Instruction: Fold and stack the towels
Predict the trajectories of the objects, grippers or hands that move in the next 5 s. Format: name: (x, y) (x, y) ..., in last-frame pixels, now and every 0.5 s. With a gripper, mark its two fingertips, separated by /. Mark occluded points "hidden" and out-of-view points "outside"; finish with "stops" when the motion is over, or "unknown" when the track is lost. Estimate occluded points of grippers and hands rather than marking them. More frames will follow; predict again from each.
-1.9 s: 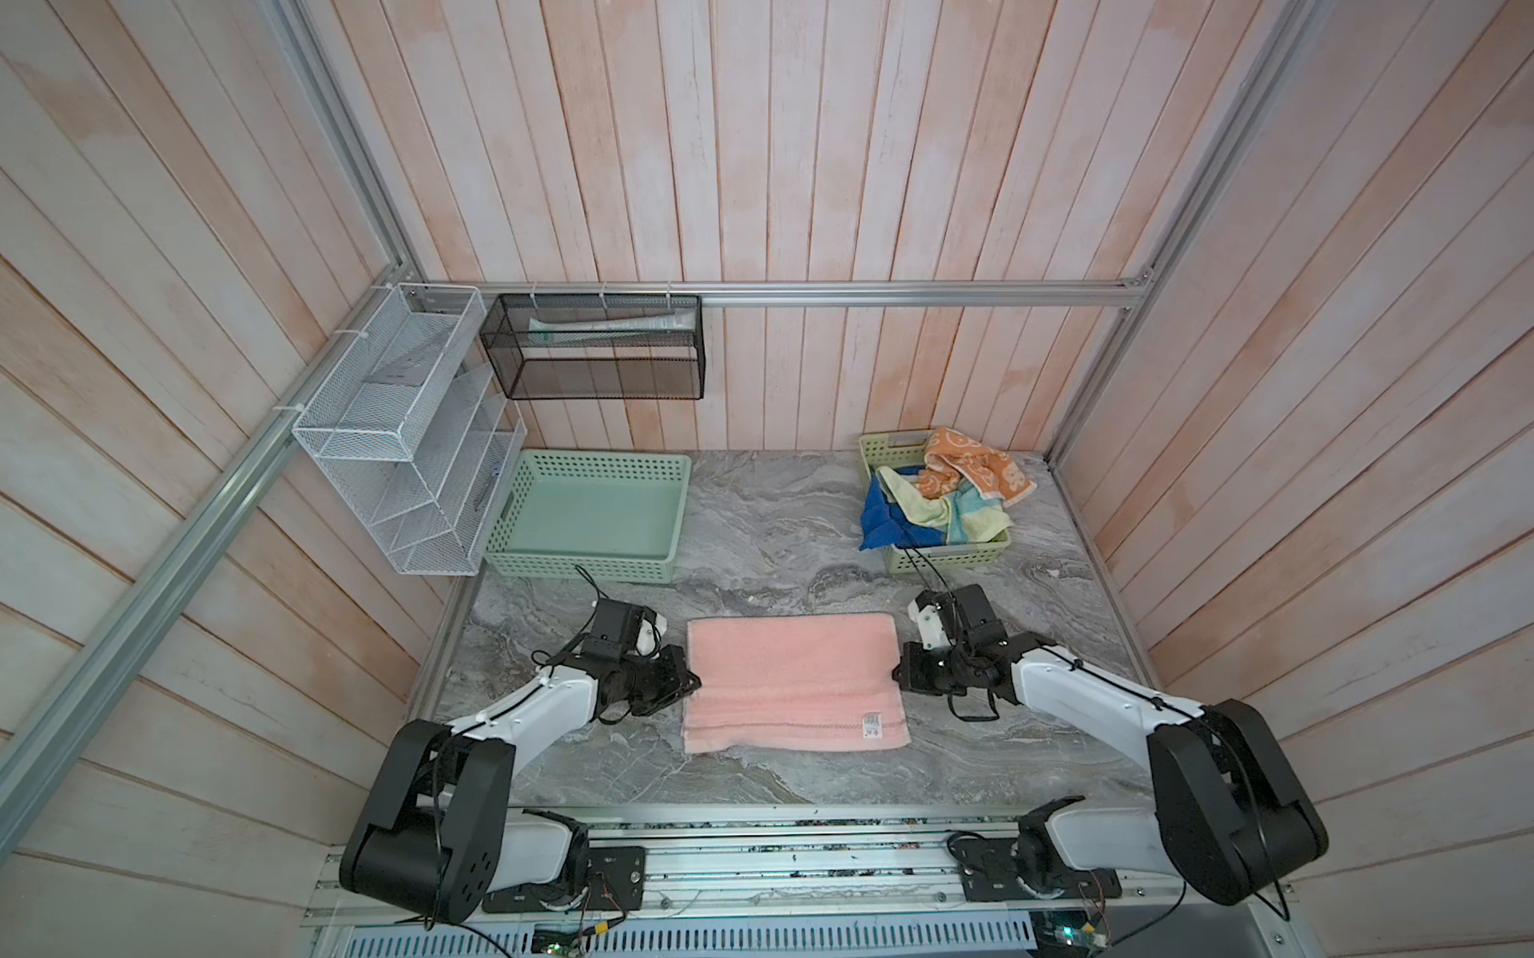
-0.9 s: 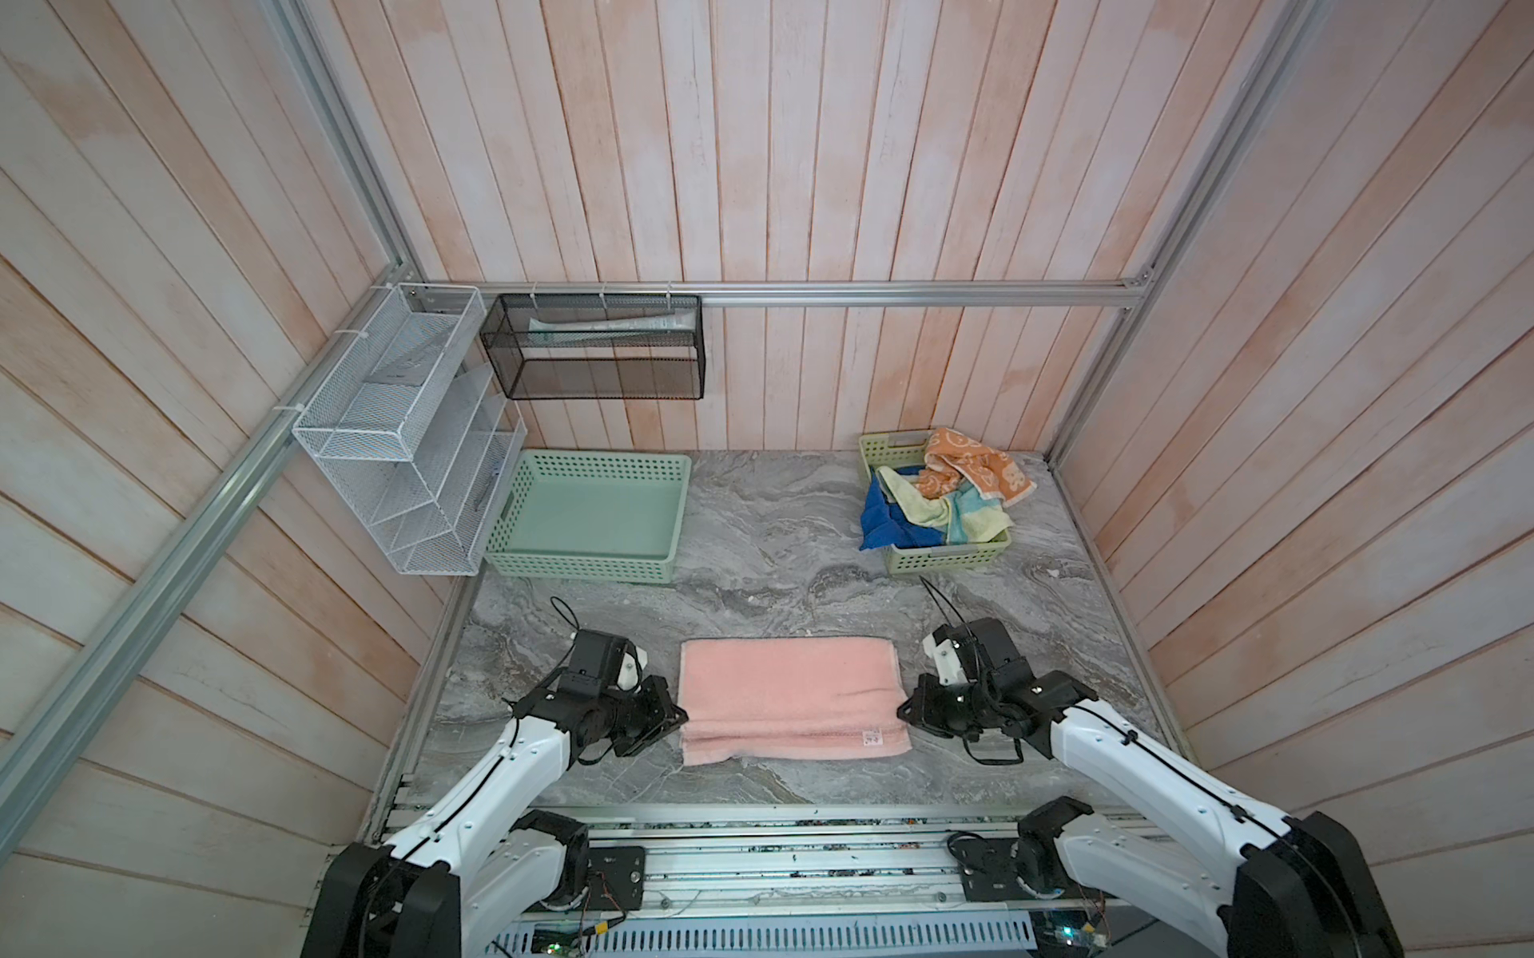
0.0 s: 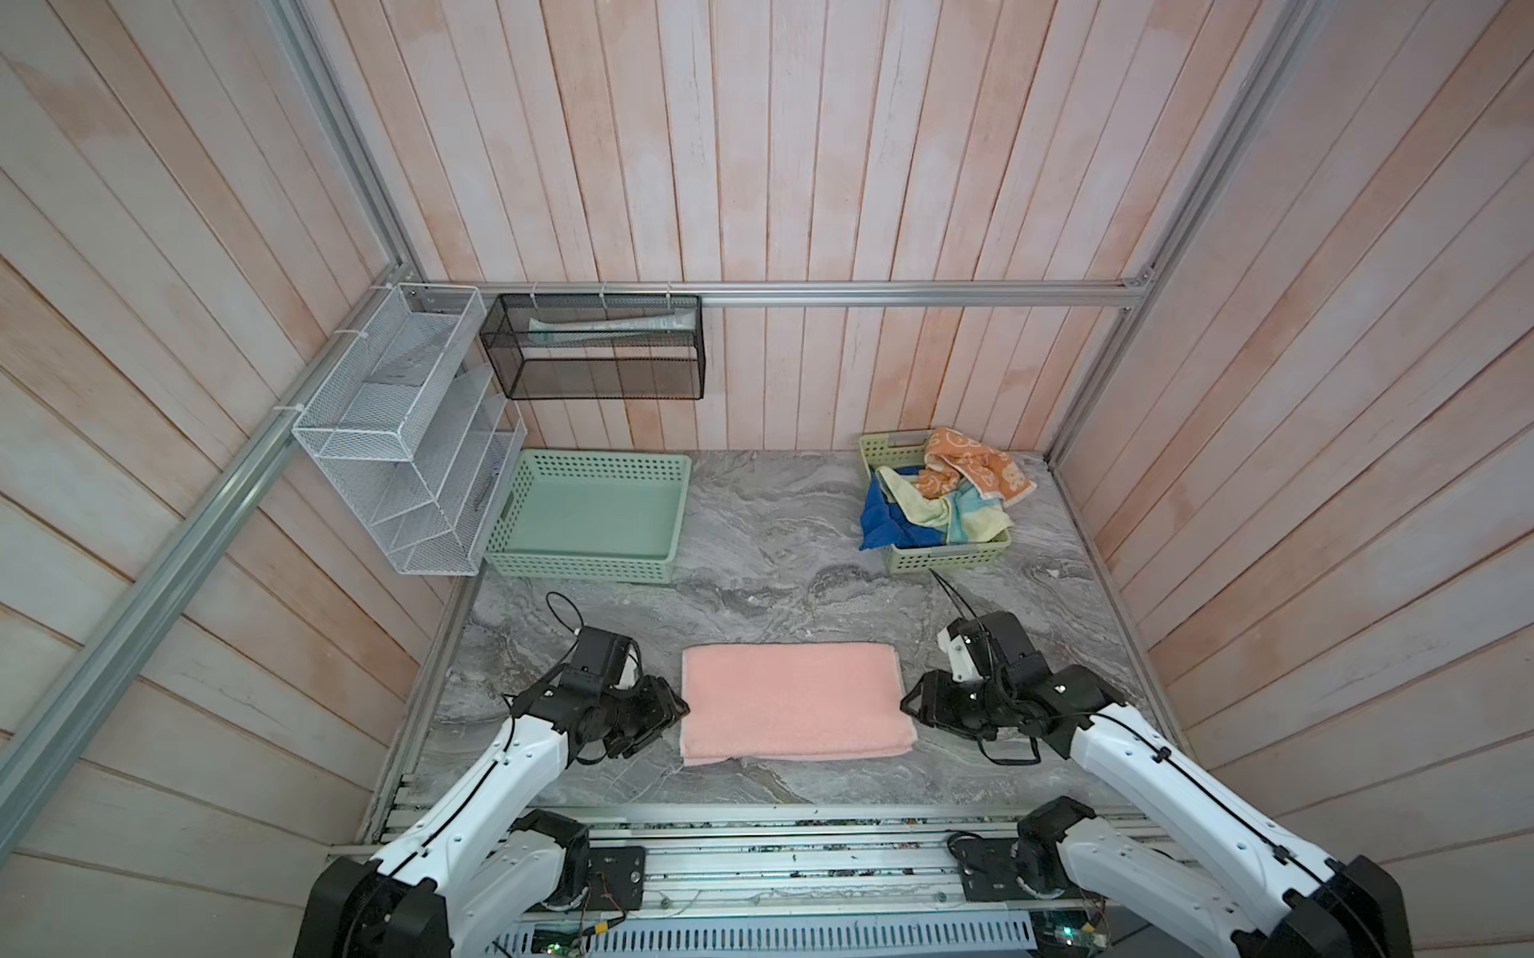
pink towel: (796, 702) (798, 700) (804, 692) (801, 668) (754, 587) (719, 549) (757, 564) (751, 533) (719, 519) (705, 545) (697, 553)
mint green basket: (592, 515) (592, 515) (592, 515) (592, 515) (592, 515) (598, 525) (624, 568) (636, 580) stops
robot's left gripper: (661, 731)/(687, 711) (686, 720)/(710, 703) (709, 701)/(723, 691) (720, 681)/(721, 680) (692, 525)/(693, 525) (665, 555)/(666, 554) (715, 588)/(716, 588) (716, 462)/(718, 462) (692, 448)/(693, 447) (639, 514)/(640, 514) (622, 541)/(623, 541)
robot's right gripper: (903, 707)/(927, 716) (841, 700)/(864, 702) (819, 715)/(839, 715) (822, 703)/(842, 700) (822, 681)/(841, 677) (822, 685)/(841, 681) (832, 697)/(851, 693) (830, 690)/(849, 686) (806, 651)/(827, 648) (754, 615)/(774, 614) (739, 597)/(755, 597)

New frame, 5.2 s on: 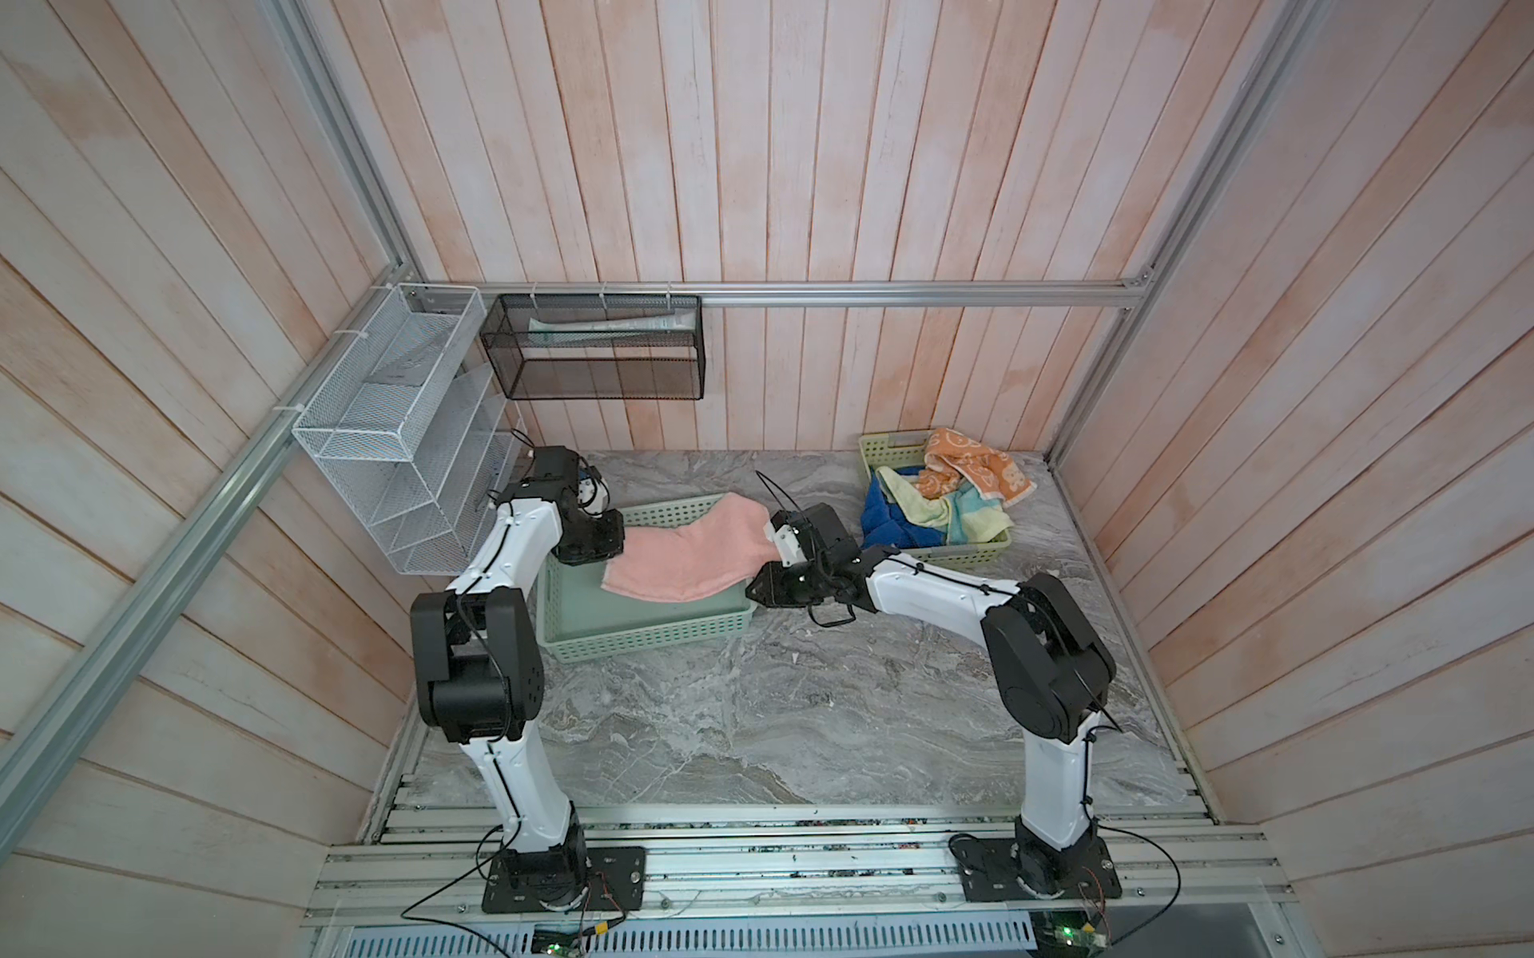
pink towel: (695, 553) (689, 551) (684, 553) (679, 555) (669, 566) (657, 579) (649, 586) (647, 587) (635, 582) (612, 576) (592, 573)
mint green basket: (642, 577) (644, 589) (647, 590) (647, 589) (647, 589) (647, 589) (647, 589) (647, 589) (636, 584) (614, 578) (593, 573)
robot's left gripper: (619, 549)/(621, 549) (616, 547)/(618, 547) (604, 561)/(605, 561) (594, 571)/(596, 571) (584, 571)/(585, 570) (579, 585)/(580, 585) (554, 587)/(577, 581) (603, 542)/(626, 538) (804, 590)/(826, 595) (740, 601)/(762, 604) (727, 591)/(749, 593)
robot's right gripper: (745, 593)/(757, 593) (743, 587)/(745, 587) (746, 587)/(749, 587) (746, 587)/(749, 587) (746, 587)/(749, 587) (746, 586)/(749, 586) (743, 583)/(754, 583) (752, 516)/(773, 513) (899, 489)/(922, 493) (882, 526)/(900, 529) (890, 515)/(891, 515)

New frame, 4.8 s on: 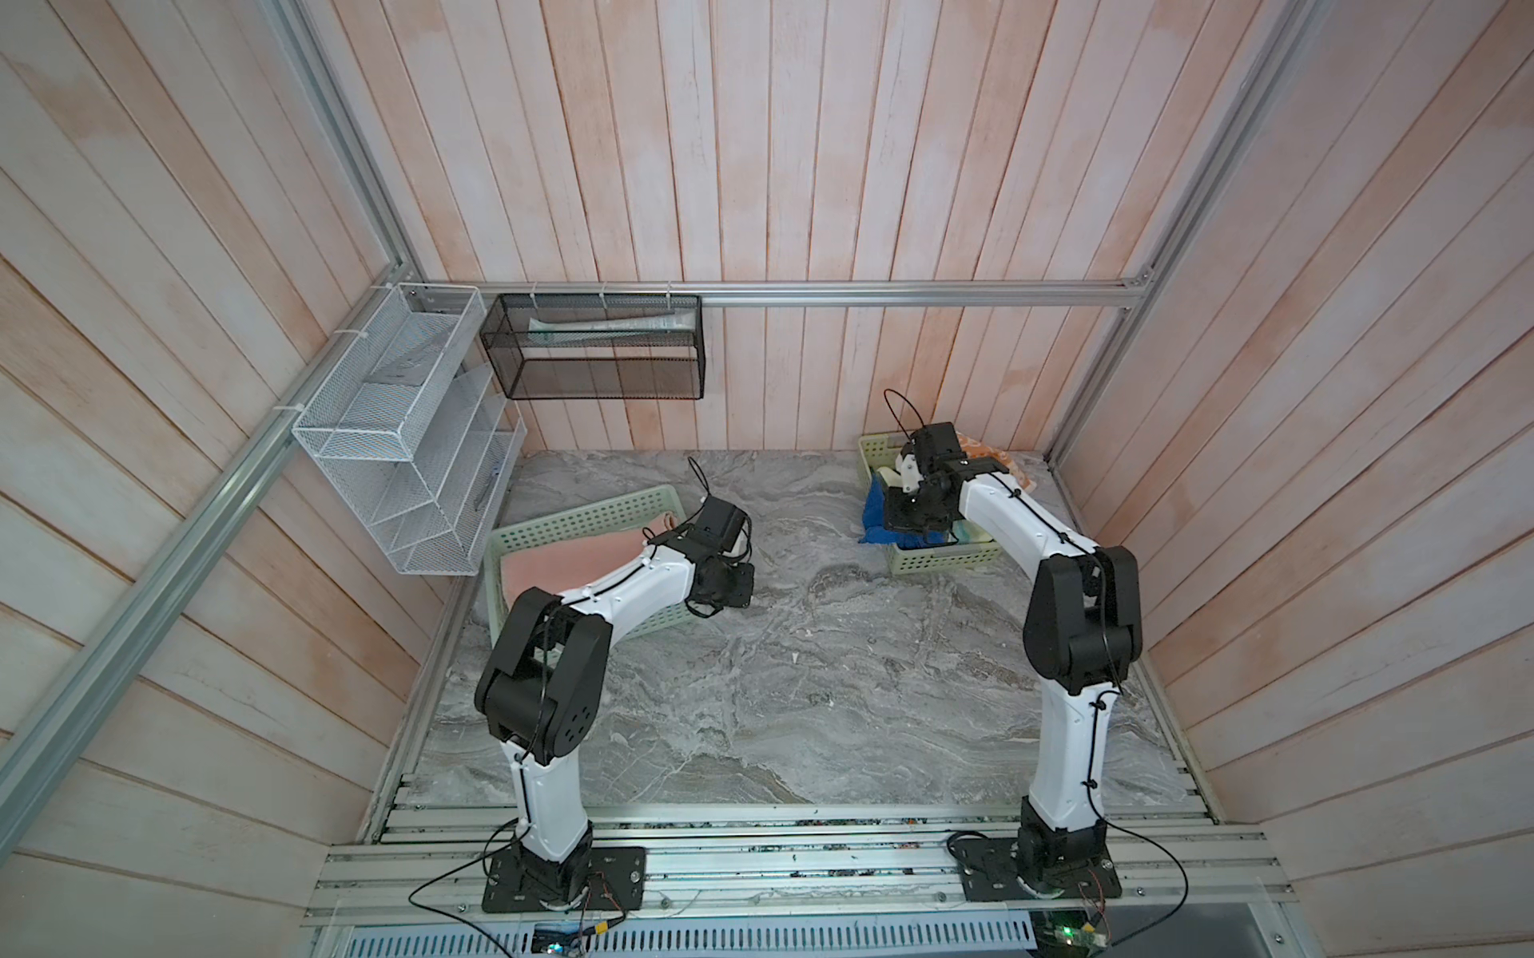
blue towel: (894, 515) (901, 493) (873, 499) (813, 618) (810, 620) (815, 620) (820, 618) (822, 596) (816, 596) (784, 642) (778, 639)
robot's left gripper: (726, 591)/(748, 594) (730, 580)/(753, 583) (737, 563)/(760, 565) (731, 561)/(754, 563) (749, 606)/(772, 609) (760, 644)/(783, 645) (765, 662)/(787, 660) (814, 572)/(815, 572) (810, 473)/(810, 473) (795, 599)/(813, 598) (751, 633)/(773, 628)
robot's right gripper: (889, 523)/(889, 523) (901, 461)/(901, 461) (944, 317)/(945, 317) (862, 529)/(883, 528) (853, 624)/(874, 623) (806, 669)/(828, 668) (802, 676)/(803, 676) (832, 606)/(833, 606) (895, 492)/(895, 492) (875, 617)/(883, 614) (826, 638)/(849, 632)

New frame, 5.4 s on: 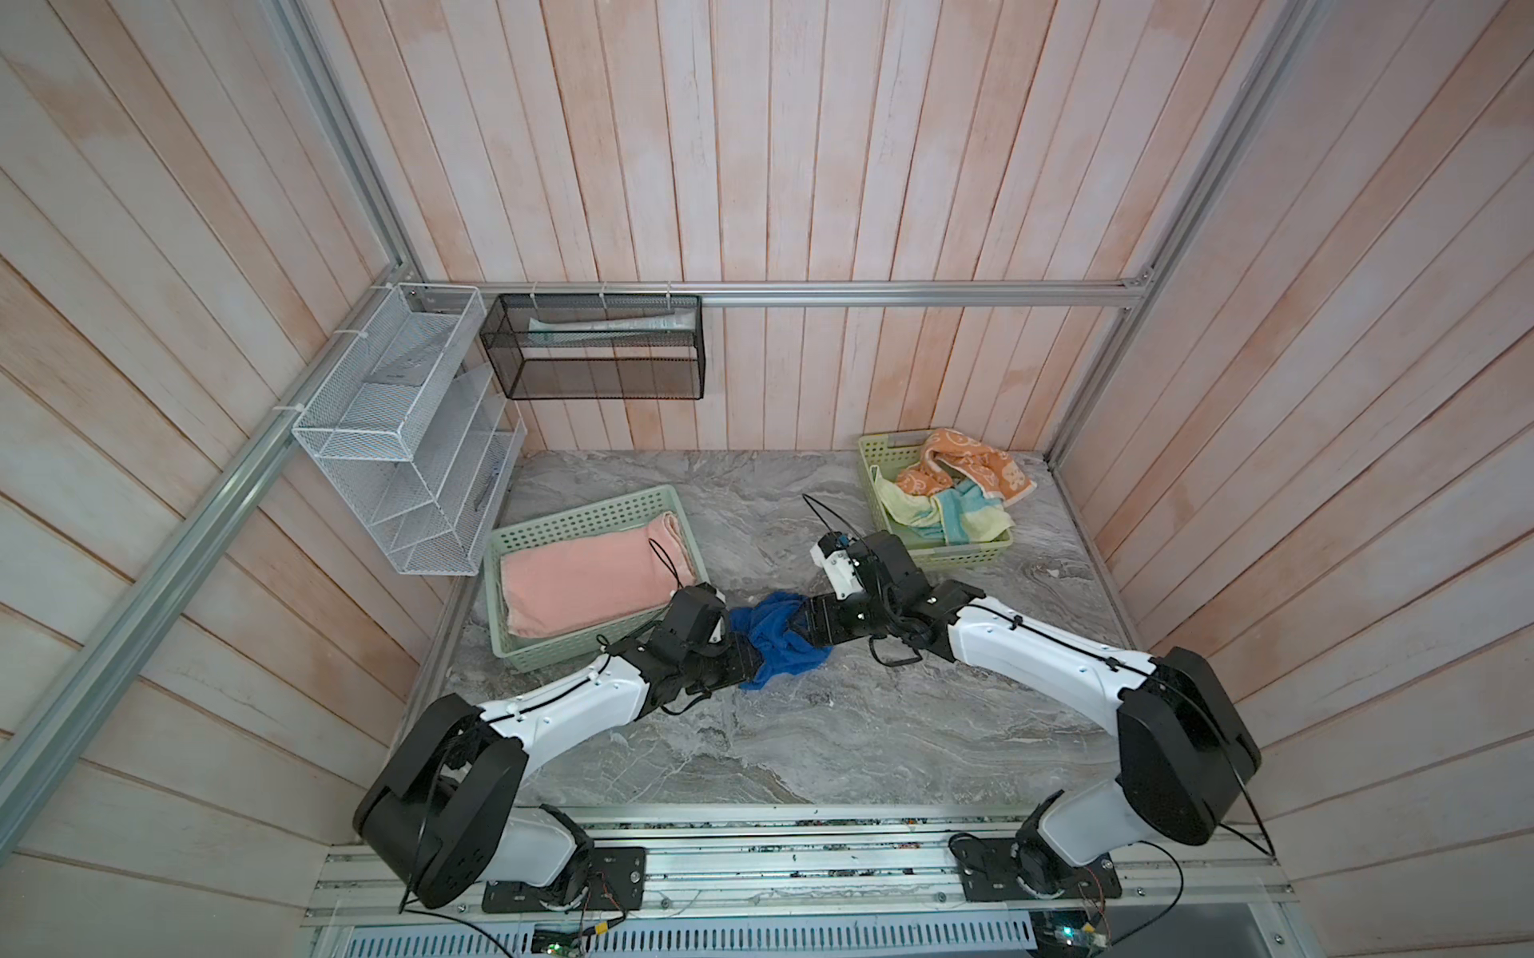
blue towel: (774, 637) (796, 620) (839, 567) (803, 600) (777, 670) (791, 658) (806, 645) (823, 617) (851, 529) (839, 531) (799, 593)
robot's left gripper: (738, 666)/(761, 659) (771, 631)/(772, 631) (757, 518)/(757, 518) (751, 505)/(751, 506) (754, 601)/(755, 602) (787, 595)/(788, 595) (788, 548)/(788, 548) (793, 535)/(793, 535) (745, 366)/(746, 366) (694, 356)/(695, 357) (696, 375)/(697, 375)
robot's right gripper: (790, 622)/(820, 615) (831, 595)/(832, 595) (899, 488)/(900, 488) (890, 543)/(893, 541) (827, 664)/(850, 641) (795, 682)/(815, 653) (832, 611)/(833, 610) (869, 611)/(870, 611) (1008, 436)/(1009, 435) (993, 428)/(994, 427) (885, 437)/(886, 437)

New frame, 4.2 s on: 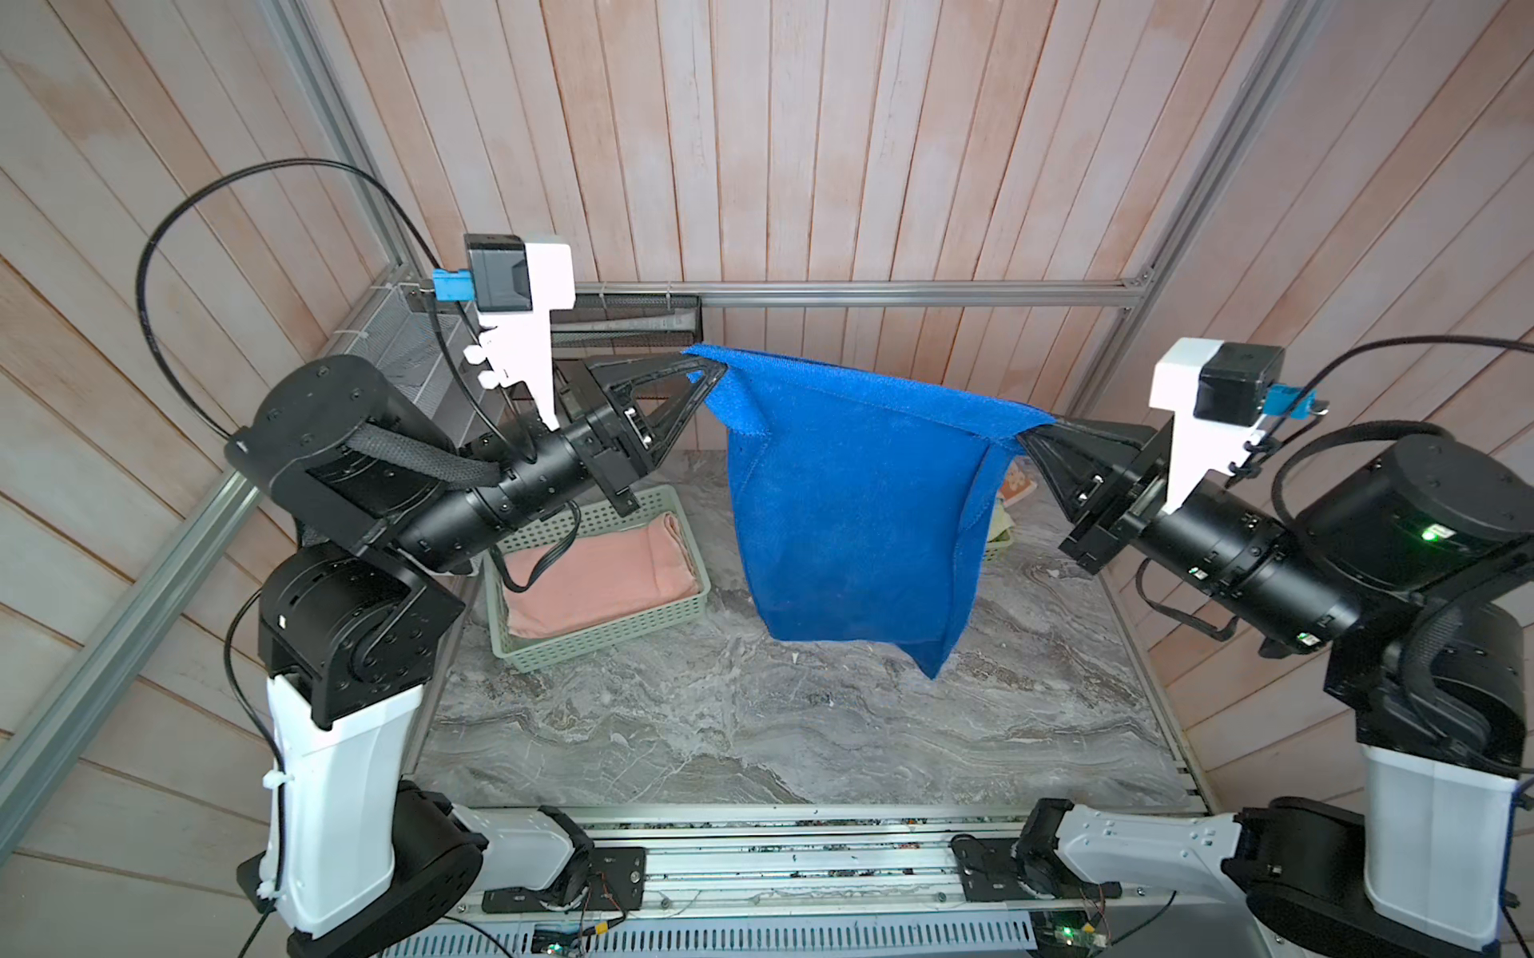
blue towel: (863, 493) (823, 556) (792, 607) (795, 612) (798, 617) (803, 628) (810, 648) stops
robot's left gripper: (721, 358)/(721, 358) (682, 352)/(683, 352) (710, 405)/(711, 405) (711, 459)/(732, 455) (738, 524)/(759, 526) (755, 663)/(776, 667) (718, 713)/(751, 711) (744, 758)/(756, 755) (744, 727)/(780, 725) (721, 775)/(748, 771) (748, 774)/(749, 774)
robot's right gripper: (1015, 422)/(1016, 421) (946, 436)/(947, 435) (860, 452)/(861, 452) (837, 478)/(855, 471) (832, 596)/(849, 590) (832, 693)/(849, 687) (854, 725)/(871, 721) (844, 722)/(861, 717) stops

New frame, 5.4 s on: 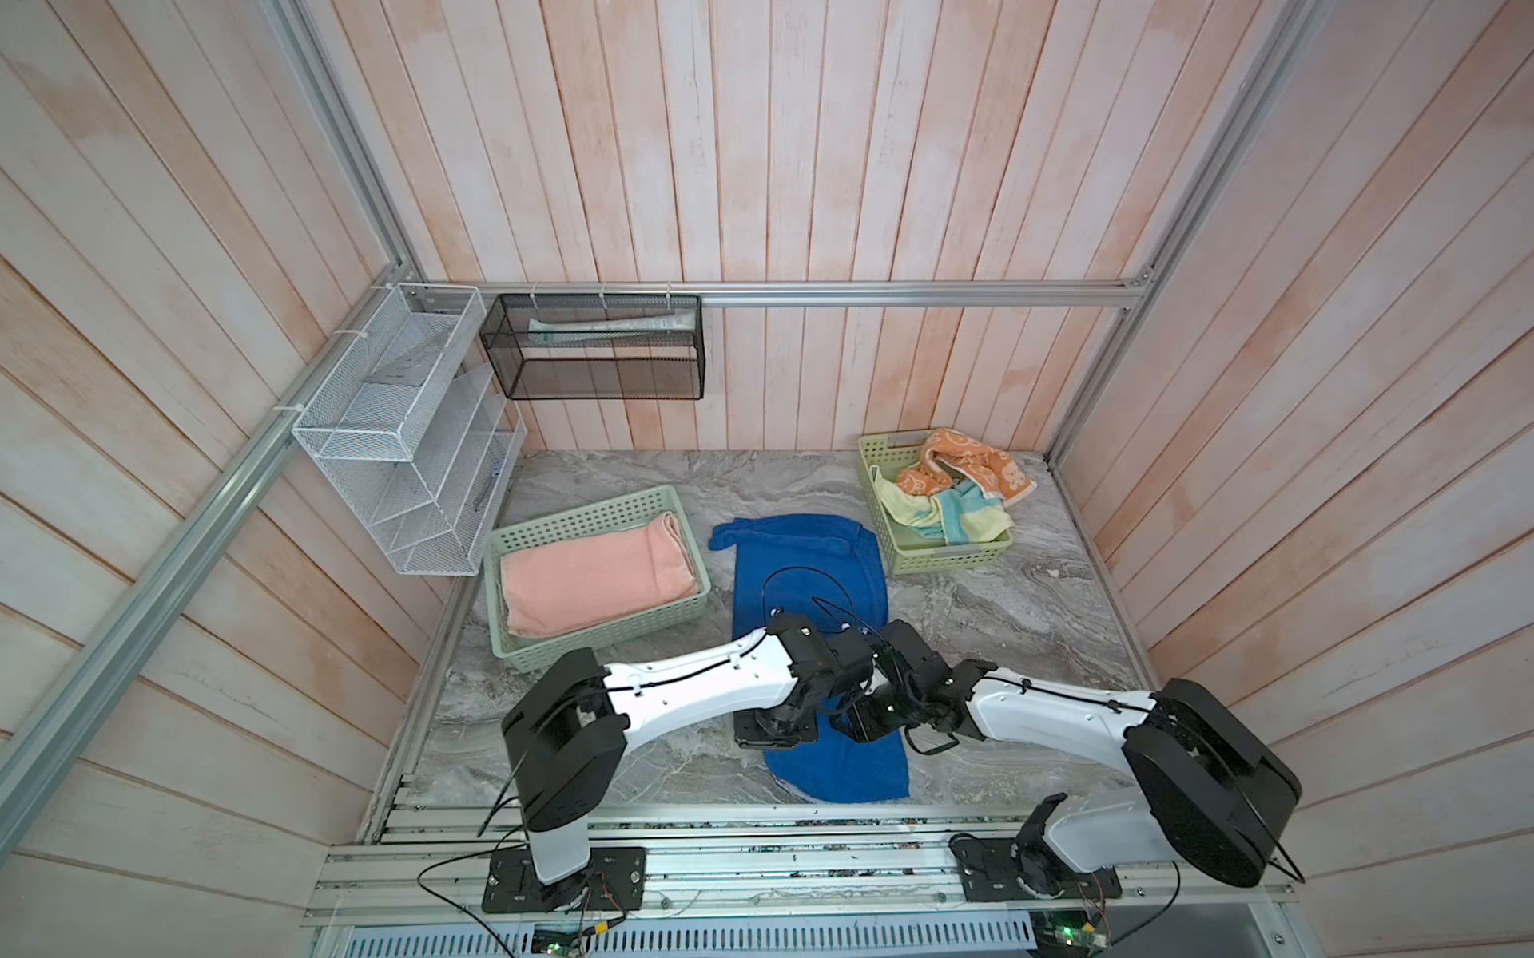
pink towel: (597, 575) (597, 575) (597, 575) (597, 575) (597, 575) (597, 575) (597, 575) (593, 573) (578, 562) (566, 551) (566, 548)
mint green basket: (597, 575) (597, 575) (597, 575) (597, 575) (597, 575) (597, 575) (597, 575) (595, 575) (579, 563) (566, 551) (566, 548)
robot's left gripper: (761, 742)/(765, 742) (712, 752)/(740, 747) (731, 772)/(745, 764) (763, 754)/(765, 753) (713, 735)/(739, 728) (708, 754)/(731, 746) (708, 793)/(731, 785) (734, 635)/(757, 628) (689, 598)/(710, 591) (685, 572)/(707, 564) (703, 552)/(723, 543)
robot's right gripper: (832, 723)/(848, 716) (830, 722)/(845, 715) (825, 719)/(841, 712) (824, 718)/(839, 712) (823, 718)/(839, 712) (820, 717)/(835, 711) (835, 742)/(852, 736) (845, 578)/(865, 575) (832, 551)/(850, 548) (823, 569)/(834, 566) (827, 561)/(844, 557)

